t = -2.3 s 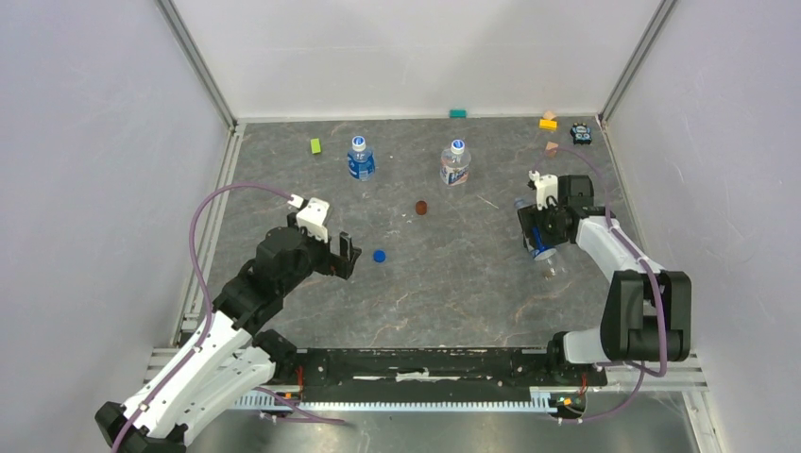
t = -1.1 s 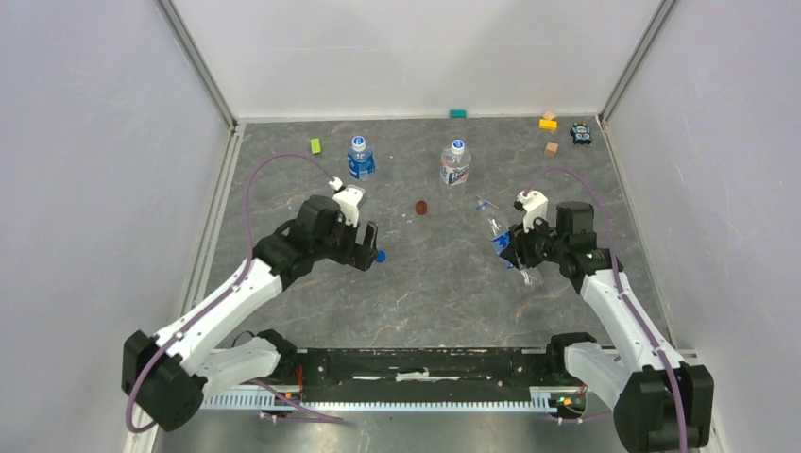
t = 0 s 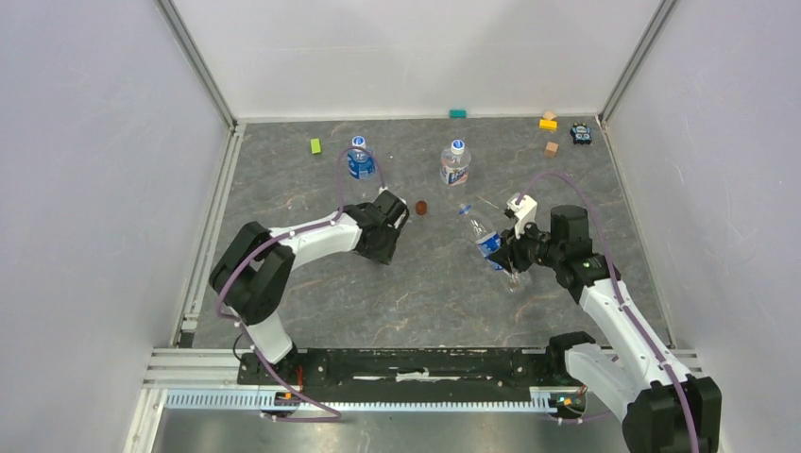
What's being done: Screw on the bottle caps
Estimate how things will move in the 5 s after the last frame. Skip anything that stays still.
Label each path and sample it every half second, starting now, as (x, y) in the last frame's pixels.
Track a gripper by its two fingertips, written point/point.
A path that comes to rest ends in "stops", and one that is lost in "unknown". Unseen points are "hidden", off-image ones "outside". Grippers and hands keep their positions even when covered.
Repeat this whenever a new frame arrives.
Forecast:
clear Pepsi bottle with blue label: (492, 247) (486, 249) (480, 251) (468, 252) (454, 253) (453, 252) (452, 252) (450, 249) (449, 247) (446, 252) (441, 257)
robot's left gripper: (371, 256)/(384, 260) (376, 254)/(386, 257) (382, 251)/(391, 253) (399, 228)/(406, 231) (408, 230)/(412, 232) (408, 240)/(412, 241) (407, 239)/(411, 240) (406, 235)/(411, 236) (407, 235)/(412, 236) (410, 234)/(415, 236) (405, 237)/(409, 244)
robot's right gripper: (490, 255)/(497, 248) (489, 255)/(496, 248) (482, 260)/(488, 252) (468, 265)/(471, 254) (463, 265)/(464, 252) (461, 265)/(463, 252) (459, 264)/(461, 252) (458, 259)/(460, 246) (458, 258)/(461, 246) (456, 262)/(458, 250) (449, 268)/(450, 258)

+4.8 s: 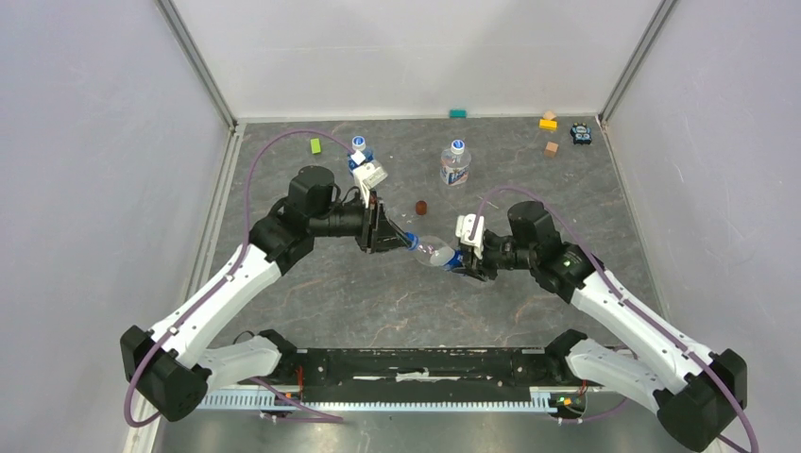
clear Pepsi bottle with blue label: (443, 255) (435, 261) (430, 264) (429, 265) (438, 257) (437, 246) (436, 239) (431, 239) (427, 242) (423, 244) (419, 246)
blue bottle cap: (411, 240) (404, 243) (397, 241) (393, 247) (400, 278) stops
robot's left gripper: (407, 238)/(411, 243) (402, 240)/(405, 250) (399, 245)/(399, 257) (394, 228)/(397, 266) (379, 221)/(394, 250) (384, 219)/(403, 242) (416, 228)/(434, 244) (418, 229)/(446, 235) (417, 232)/(445, 235) (413, 231)/(430, 234) (406, 232)/(422, 241)
robot's right gripper: (451, 268)/(452, 257) (442, 275)/(443, 264) (438, 283)/(437, 273) (435, 279)/(434, 269) (444, 270)/(445, 260) (436, 258)/(439, 250) (433, 251)/(435, 243) (426, 257)/(430, 249) (424, 256)/(429, 248) (417, 262)/(431, 241) (416, 229)/(436, 202)

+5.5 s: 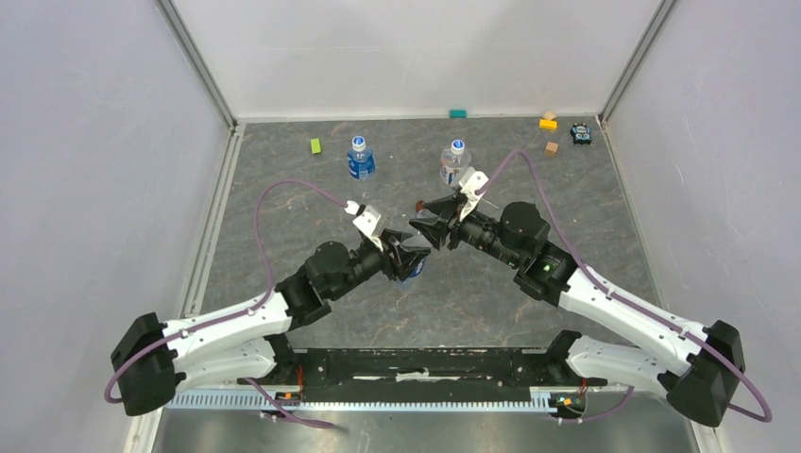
clear Pepsi bottle with blue label: (416, 248) (416, 245) (414, 244) (411, 244) (410, 244) (394, 234) (348, 216) (312, 213) (319, 217) (325, 220) (345, 234)
robot's left gripper: (415, 236)/(429, 248) (408, 229)/(433, 253) (411, 232)/(434, 257) (411, 234)/(429, 254) (416, 238)/(428, 251) (391, 235)/(403, 244) (342, 220)/(357, 224) (310, 217)/(327, 220) (310, 219)/(327, 223) (318, 222)/(334, 226) (343, 232)/(358, 239)
robot's right gripper: (412, 217)/(423, 203) (416, 212)/(423, 204) (418, 206)/(425, 198) (419, 207)/(426, 199) (418, 208)/(425, 200) (426, 222)/(449, 197) (428, 266)/(445, 241) (405, 276)/(415, 258) (398, 283)/(403, 274) (407, 283)/(411, 279) (416, 278)/(420, 274)

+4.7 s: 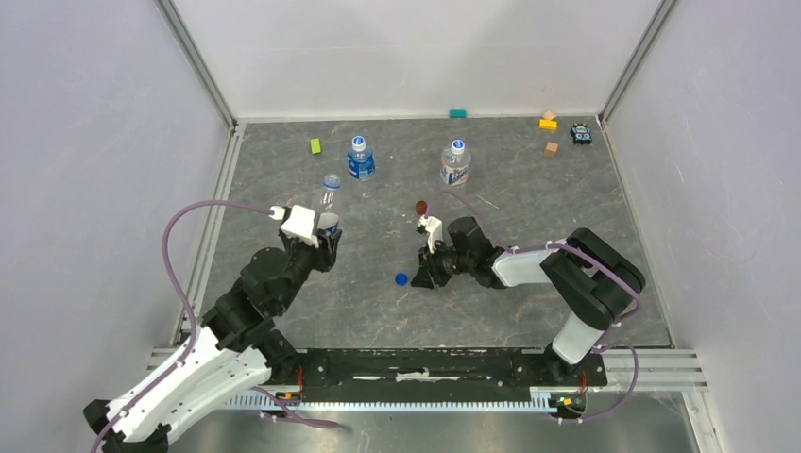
clear Pepsi bottle with blue label: (328, 222) (361, 246) (368, 262) (371, 272) (371, 274) (365, 269) stops
blue bottle cap: (400, 279) (400, 279) (400, 279) (400, 279) hidden hidden hidden hidden (412, 231) (426, 230) (435, 226)
robot's left gripper: (324, 224)/(340, 229) (358, 249)/(372, 255) (361, 272)/(379, 280) (357, 264)/(386, 274) (404, 274)/(418, 282) (405, 279)/(415, 284) (403, 280)/(411, 285) (409, 280)/(409, 280) (418, 235)/(418, 235) (430, 230)/(430, 230) (436, 223)/(436, 223)
robot's right gripper: (412, 282)/(415, 279) (423, 269)/(427, 264) (439, 261)/(444, 255) (451, 260)/(459, 251) (470, 255)/(480, 246) (476, 256)/(488, 245) (476, 257)/(492, 244) (471, 262)/(496, 239) (452, 261)/(472, 233) (441, 259)/(451, 220) (440, 253)/(446, 216)

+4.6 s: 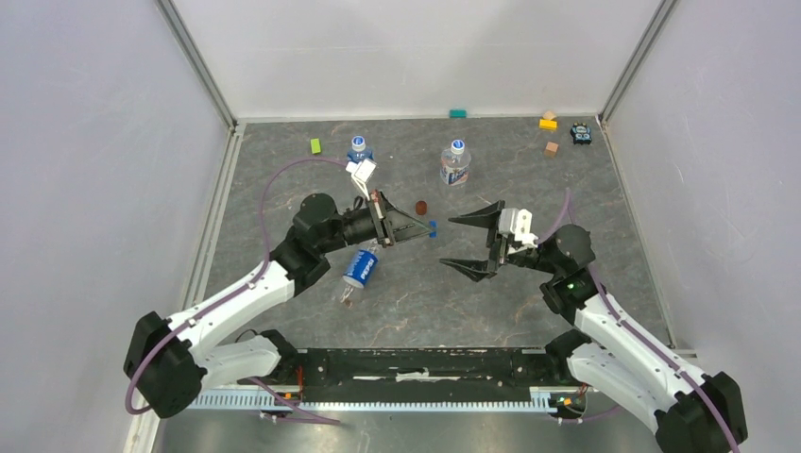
clear Pepsi bottle with blue label: (363, 265) (364, 267) (362, 265) (362, 265) (363, 266) (362, 265) (362, 265) (362, 265) (365, 266) (376, 254) (391, 242)
blue bottle cap: (432, 229) (437, 224) (439, 230) (441, 234) (441, 235) (441, 237) (441, 238) (443, 240) (445, 242) (449, 233) (452, 221)
robot's left gripper: (433, 227)/(433, 227) (436, 222)/(436, 222) (437, 227)/(437, 227) (441, 232)/(441, 232) (441, 232)/(441, 232) (429, 236)/(436, 230) (353, 228)/(383, 228) (339, 260)/(372, 268) (349, 265)/(373, 273) (369, 263)/(384, 271) (375, 244)/(384, 257)
robot's right gripper: (440, 257)/(449, 218) (439, 250)/(444, 218) (439, 245)/(443, 219) (439, 242)/(441, 223) (439, 240)/(441, 225) (439, 241)/(441, 228) (440, 241)/(442, 229) (442, 244)/(445, 232) (443, 245)/(446, 233) (448, 244)/(451, 232) (451, 225)/(454, 212)

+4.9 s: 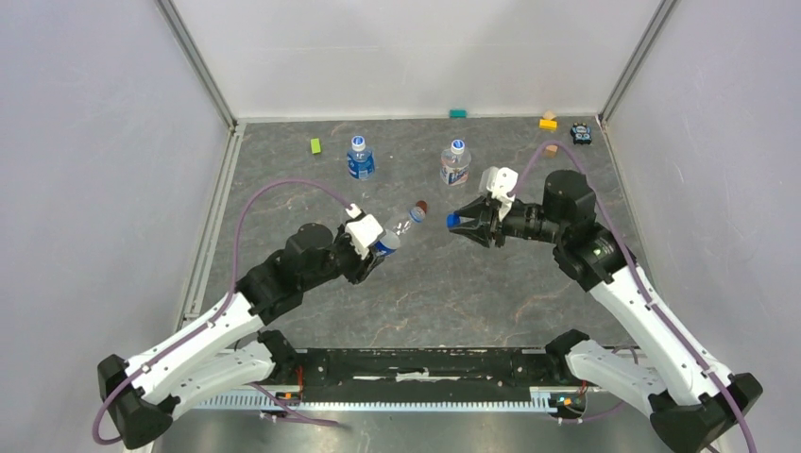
clear Pepsi bottle with blue label: (388, 240) (396, 247) (398, 253) (400, 261) (404, 266) (399, 269) (394, 266) (395, 257) (398, 250) (401, 246) (404, 243)
blue bottle cap: (453, 222) (445, 227) (436, 236) (435, 242) (437, 245) (429, 247) (423, 244) (422, 233) (425, 224) (428, 218) (429, 212)
robot's left gripper: (374, 244)/(383, 256) (387, 247)/(393, 261) (389, 250)/(394, 264) (389, 257)/(394, 270) (398, 267)/(401, 279) (392, 268)/(396, 279) (387, 265)/(391, 276) (385, 258)/(390, 269) (391, 249)/(397, 259) (399, 245)/(406, 254) (398, 243)/(405, 252)
robot's right gripper: (451, 225)/(454, 213) (443, 231)/(444, 219) (437, 240)/(437, 228) (434, 247)/(434, 235) (436, 251)/(434, 238) (429, 254)/(427, 242) (423, 251)/(424, 240) (421, 243)/(427, 237) (420, 222)/(427, 218) (431, 213)/(439, 214) (429, 209)/(437, 207)

